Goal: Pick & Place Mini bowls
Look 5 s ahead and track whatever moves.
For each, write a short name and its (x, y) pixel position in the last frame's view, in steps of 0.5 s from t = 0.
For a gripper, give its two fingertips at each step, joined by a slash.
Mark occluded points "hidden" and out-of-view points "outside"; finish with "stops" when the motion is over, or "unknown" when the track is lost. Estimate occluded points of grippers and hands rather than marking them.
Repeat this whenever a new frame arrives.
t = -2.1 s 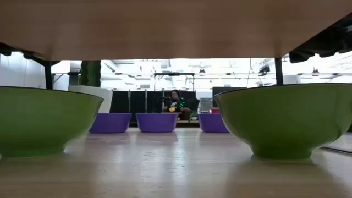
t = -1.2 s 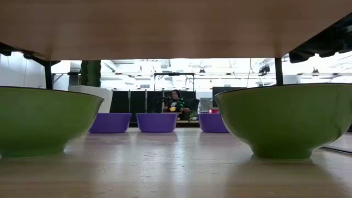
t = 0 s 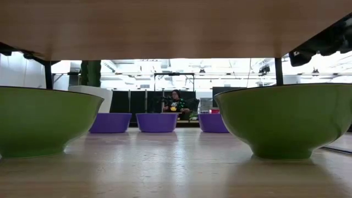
left gripper: (74, 51)/(85, 51) (65, 41)/(78, 41) outside outside outside outside outside outside outside outside outside
right gripper: (257, 50)/(268, 50) (261, 42)/(272, 42) outside outside outside outside outside outside outside outside outside

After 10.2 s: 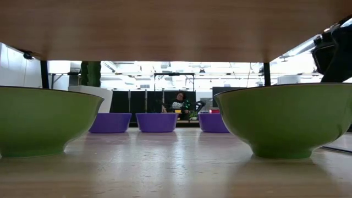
green ceramic bowl: (285, 119) (285, 119) (285, 119) (294, 114) (302, 103) (313, 94) (329, 87) (343, 74) (347, 49) hidden hidden
right gripper: (311, 105)/(335, 117) (307, 105)/(326, 115) (304, 105)/(317, 114) (308, 104)/(316, 111) (315, 92)/(321, 99) (324, 83)/(330, 89) (336, 77)/(342, 83) (345, 73)/(351, 78) outside outside outside

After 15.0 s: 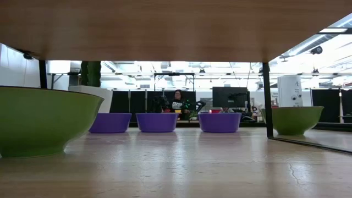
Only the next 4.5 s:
green ceramic bowl: (31, 120) (31, 120) (33, 120) (35, 120) (37, 120) (27, 113) (18, 106) (12, 110) (7, 115) (2, 117)
wooden shelf with black metal legs: (162, 34) (162, 34) (163, 34) (165, 34) (166, 34) (171, 33) (176, 33) stops
left gripper: outside outside outside outside (23, 107)/(8, 123) (21, 101)/(10, 113) (19, 95)/(13, 102) (17, 97)/(10, 104) (15, 100)/(8, 106) (9, 103)/(4, 109)

